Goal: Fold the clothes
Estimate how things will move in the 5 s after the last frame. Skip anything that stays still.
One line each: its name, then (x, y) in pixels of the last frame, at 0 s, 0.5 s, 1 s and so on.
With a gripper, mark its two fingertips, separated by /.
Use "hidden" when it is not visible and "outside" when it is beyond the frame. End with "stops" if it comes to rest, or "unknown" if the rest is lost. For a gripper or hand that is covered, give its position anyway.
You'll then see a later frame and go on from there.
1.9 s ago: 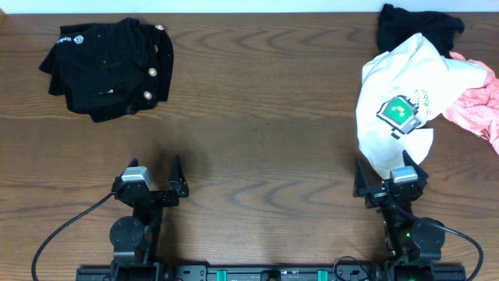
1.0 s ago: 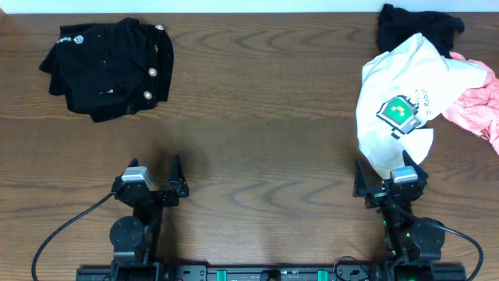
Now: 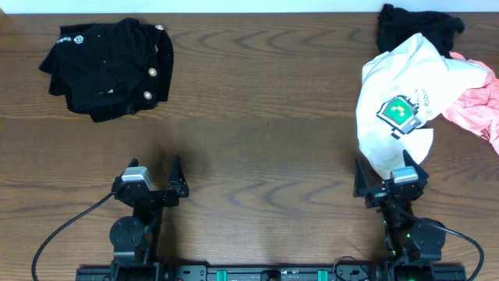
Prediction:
white T-shirt with robot print: (409, 101) (409, 101) (409, 101) (409, 101) (409, 101) (409, 101) (409, 101) (404, 100) (392, 96) (343, 111) (327, 117)
robot's left gripper: (138, 161)/(178, 160) (148, 150)/(188, 157) (167, 107)/(203, 111) (208, 108)/(239, 107) (260, 110)/(289, 120) (266, 110)/(301, 123) (260, 109)/(295, 121) (260, 110)/(289, 120) (245, 106)/(265, 111) (222, 103)/(244, 108) (232, 117)/(253, 128)
robot's right gripper: (357, 159)/(400, 151) (348, 159)/(390, 143) (350, 110)/(390, 101) (341, 127)/(376, 127) (383, 139)/(415, 162) (390, 148)/(413, 168) (387, 157)/(405, 172) (384, 159)/(384, 159) (360, 98)/(360, 98) (327, 65)/(327, 65) (316, 57)/(316, 57)

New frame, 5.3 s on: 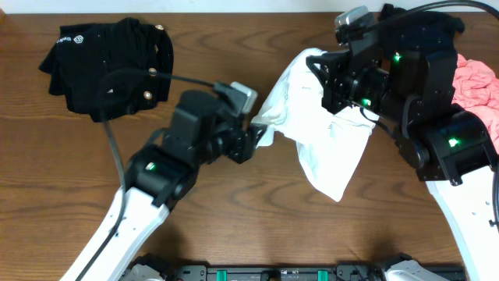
white T-shirt with robot print: (324, 119) (324, 120) (325, 120) (320, 126) (313, 134) (309, 138) (307, 140) (302, 140) (298, 138) (293, 132) (289, 130)
robot's left gripper: (249, 116)/(268, 129) (265, 110)/(282, 122) (275, 116)/(276, 116) (248, 97)/(249, 97) (247, 97)/(247, 98) (245, 101)/(245, 101) (242, 100)/(243, 100) (238, 99)/(239, 100) (226, 93)/(227, 93) (213, 77)/(214, 77) (204, 73)/(204, 73)
robot's right gripper: (307, 60)/(307, 60) (305, 65)/(305, 65) (305, 66)/(305, 66) (326, 78)/(326, 78) (325, 100)/(325, 100) (311, 112)/(318, 110) (297, 115)/(313, 108) (270, 123)/(289, 111) (269, 136)/(287, 125) (247, 152)/(265, 138) (232, 159)/(247, 146)

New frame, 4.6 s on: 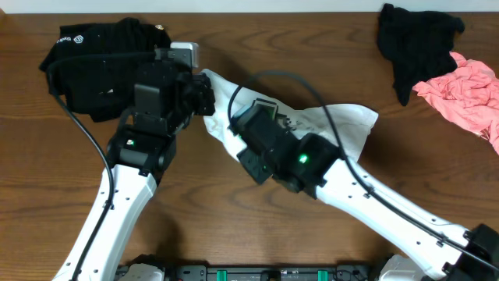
white T-shirt with robot print: (292, 130) (288, 130) (276, 127) (273, 127) (270, 126) (262, 119) (260, 130) (339, 191) (335, 172) (329, 164) (325, 160)
robot's left gripper: (208, 74)/(209, 75) (204, 72)/(204, 72) (196, 68)/(196, 68) (193, 72)/(193, 72) (184, 74)/(184, 74) (169, 74)/(170, 74) (147, 104)/(148, 104) (83, 195)/(85, 195) (173, 131)/(174, 132) (236, 128)/(255, 140) (274, 129)/(290, 142)
robot's right gripper: (245, 157)/(262, 143) (226, 153)/(242, 140) (208, 159)/(224, 147) (205, 140)/(219, 132) (230, 130)/(230, 130) (286, 91)/(286, 91) (355, 82)/(355, 82) (407, 115)/(407, 115) (375, 106)/(375, 106) (354, 94)/(354, 94) (359, 91)/(359, 91)

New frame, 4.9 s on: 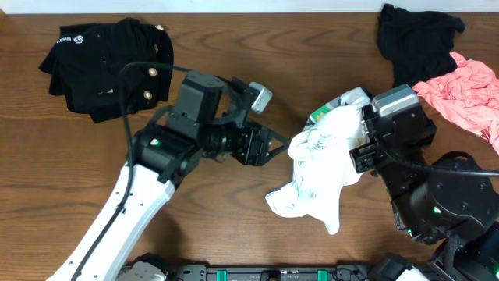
white T-shirt with robot print: (325, 160) (324, 158) (323, 156) (322, 153) (321, 147) (321, 137) (322, 129) (323, 123) (311, 113) (292, 106) (279, 122)
robot's left gripper: (271, 132)/(288, 145) (280, 130)/(296, 144) (278, 142)/(294, 158) (284, 134)/(302, 148) (283, 131)/(302, 143) (293, 152)/(313, 171) (294, 135)/(318, 150) (300, 131)/(310, 135) (250, 105)/(251, 105) (203, 80)/(204, 80) (167, 102)/(168, 102)
robot's right gripper: (359, 91)/(359, 91) (350, 87)/(350, 87) (354, 83)/(354, 83) (349, 84)/(349, 84) (349, 84)/(349, 84) (341, 55)/(341, 55) (339, 51)/(339, 51) (339, 51)/(339, 51) (354, 48)/(354, 48) (374, 75)/(374, 75) (396, 94)/(396, 94)

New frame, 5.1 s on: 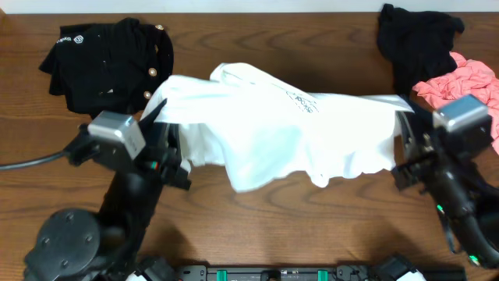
white T-shirt with robot print: (277, 127) (288, 145) (283, 136) (275, 120) (272, 117) stops
robot's left gripper: (166, 108)/(167, 108) (193, 92)/(195, 92) (222, 65)/(223, 65) (219, 52)/(220, 52) (194, 46)/(212, 39) (186, 56)/(219, 51) (180, 106)/(219, 108) (182, 159)/(219, 157) (186, 183)/(222, 179) (191, 189)/(226, 183) (198, 181)/(231, 175)
robot's right gripper: (399, 100)/(399, 100) (389, 89)/(389, 89) (337, 46)/(337, 46) (328, 37)/(328, 37) (317, 24)/(329, 20) (320, 25)/(357, 16) (328, 90)/(367, 85) (318, 137)/(354, 132) (314, 156)/(344, 149) (316, 174)/(345, 168) (318, 172)/(343, 167)

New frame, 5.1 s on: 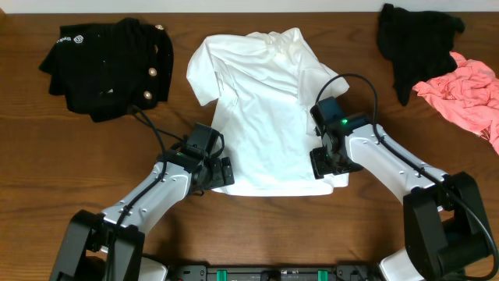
white T-shirt with robot print: (270, 117) (270, 117) (270, 117) (269, 118) (269, 115) (275, 96) (285, 94) (285, 78) (283, 74) (291, 70) (335, 67)
robot's left gripper: (198, 179)/(231, 174) (200, 175)/(233, 170) (202, 170)/(234, 164) (216, 166)/(222, 164) (214, 177)/(215, 177) (203, 122)/(204, 121) (190, 98)/(191, 98) (155, 41)/(156, 41) (115, 12)/(117, 12) outside outside
robot's right gripper: (319, 171)/(344, 167) (319, 169)/(344, 164) (320, 169)/(343, 164) (331, 167)/(332, 167) (338, 151)/(338, 151) (389, 92)/(389, 92) (409, 74)/(409, 74) (430, 15)/(430, 15) outside outside outside

